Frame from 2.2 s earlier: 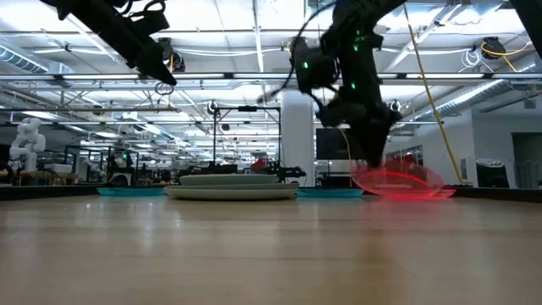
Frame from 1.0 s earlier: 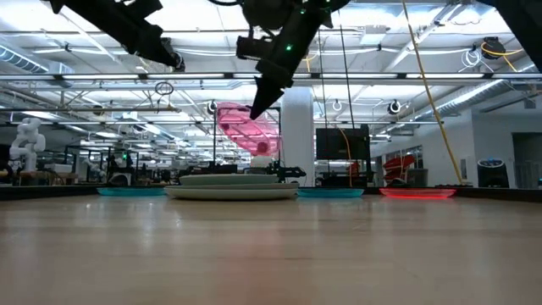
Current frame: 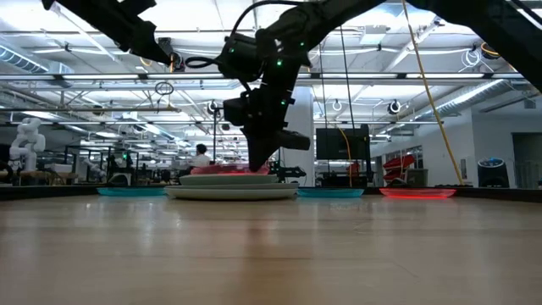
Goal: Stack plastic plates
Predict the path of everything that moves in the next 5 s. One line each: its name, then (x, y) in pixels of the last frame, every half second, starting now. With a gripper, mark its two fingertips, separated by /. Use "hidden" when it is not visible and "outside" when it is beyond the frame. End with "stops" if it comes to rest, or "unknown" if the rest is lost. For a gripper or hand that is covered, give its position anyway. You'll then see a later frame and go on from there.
translucent red plastic plate: (418, 193) (418, 193) (418, 193) (418, 193) (418, 193) (418, 193) (418, 193) (418, 193) (408, 186) (388, 173) (324, 138)
robot's right gripper: (254, 171)/(254, 171) (252, 171)/(250, 170) (264, 166)/(261, 161) (326, 141)/(327, 142) (397, 182)/(401, 181) (390, 186)/(394, 184) (392, 197)/(396, 194) (395, 195)/(395, 195) (399, 192)/(400, 192) (382, 165)/(382, 165) (325, 126)/(326, 126)

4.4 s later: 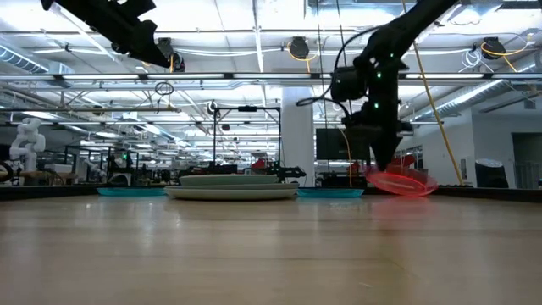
translucent red plastic plate: (401, 180) (337, 145) (271, 123) (237, 149) (229, 162) hidden hidden hidden hidden hidden hidden
robot's left gripper: (169, 65)/(170, 65) (170, 65)/(170, 65) (171, 62)/(172, 62) (170, 63)/(171, 63) (170, 63)/(171, 63) (170, 63)/(171, 63) (170, 63)/(171, 63) (170, 65)/(171, 65) (182, 101)/(183, 100) (142, 147)/(142, 147) (139, 176)/(139, 176)
robot's right gripper: (385, 171)/(385, 171) (342, 134)/(342, 134) (272, 111)/(272, 111) (248, 144)/(248, 143) (245, 161)/(245, 161) (242, 160)/(241, 159) (256, 160)/(254, 157) (287, 139)/(286, 138) (293, 89)/(294, 87) (306, 82)/(307, 81) (312, 88)/(312, 87)

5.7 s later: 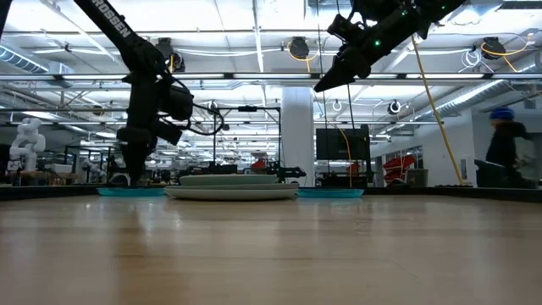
translucent blue plastic plate: (132, 191) (132, 191) (132, 191) (132, 191) (131, 191) (129, 191) (129, 191) (128, 190) (158, 172) (195, 150) (225, 137)
robot's left gripper: (137, 179)/(135, 179) (142, 183)/(138, 185) (143, 184)/(139, 185) (140, 189)/(137, 192) (144, 189)/(143, 192) (142, 191)/(142, 196) (141, 193)/(142, 195) (140, 193)/(140, 193) (141, 176)/(142, 177) (188, 125)/(188, 125) (222, 120)/(222, 120)

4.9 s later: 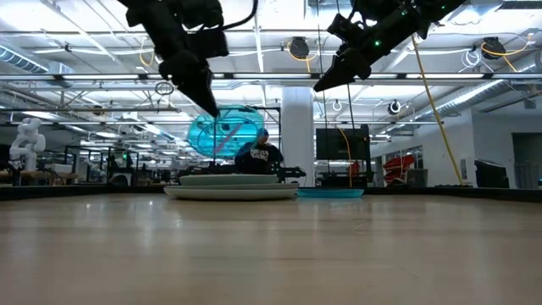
translucent blue plastic plate: (225, 132) (224, 157) (220, 160) hidden hidden hidden hidden hidden hidden hidden hidden
robot's left gripper: (215, 115)/(215, 115) (219, 142)/(219, 142) (218, 146)/(218, 146) (217, 146)/(217, 147) (214, 138)/(212, 138) (205, 134)/(203, 134) (210, 126)/(210, 126) (205, 128)/(205, 128) stops
robot's right gripper: (313, 90)/(313, 89) (313, 90)/(313, 89) (313, 90)/(313, 89) (314, 90)/(314, 89) (315, 92)/(316, 92) (321, 121)/(325, 123) (360, 167)/(366, 169) (349, 185)/(361, 187) (347, 193)/(358, 195) (349, 193)/(352, 193) (348, 182)/(348, 182)

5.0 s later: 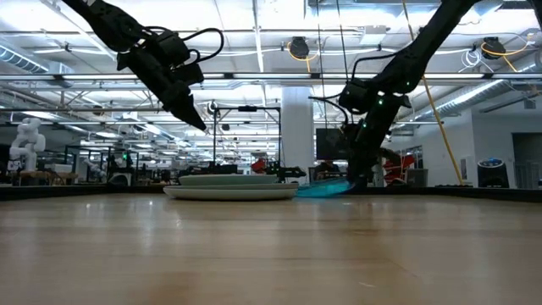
translucent blue plastic plate: (323, 188) (324, 162) (294, 136) (264, 137) (234, 154) (223, 158) hidden hidden hidden hidden hidden
robot's left gripper: (205, 128)/(204, 127) (205, 128)/(204, 127) (207, 125)/(207, 125) (213, 117)/(214, 117) (205, 105)/(206, 105) (202, 107)/(204, 107) (206, 102)/(206, 100) (179, 25)/(178, 23) outside (122, 47)/(120, 44) (133, 85)/(131, 83)
robot's right gripper: (348, 182)/(348, 182) (347, 155)/(347, 155) (324, 140)/(324, 140) (292, 129)/(292, 129) (264, 154)/(264, 154) (253, 157)/(254, 158) (256, 146)/(262, 149) (300, 100)/(300, 102) (355, 96)/(354, 98) (380, 95)/(379, 97) (383, 103)/(381, 105)

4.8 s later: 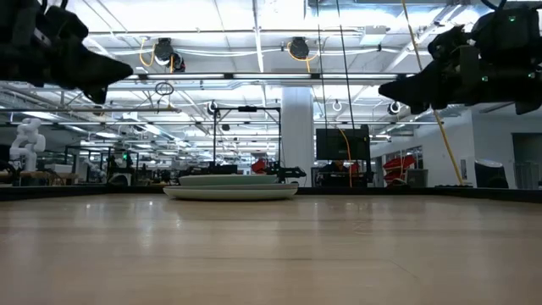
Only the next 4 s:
robot's left gripper: (130, 70)/(127, 68) (137, 91)/(136, 89) stops
robot's right gripper: (382, 97)/(380, 98) (385, 114)/(383, 116) (392, 109)/(390, 110) (410, 125)/(408, 125) (409, 99)/(408, 98) stops

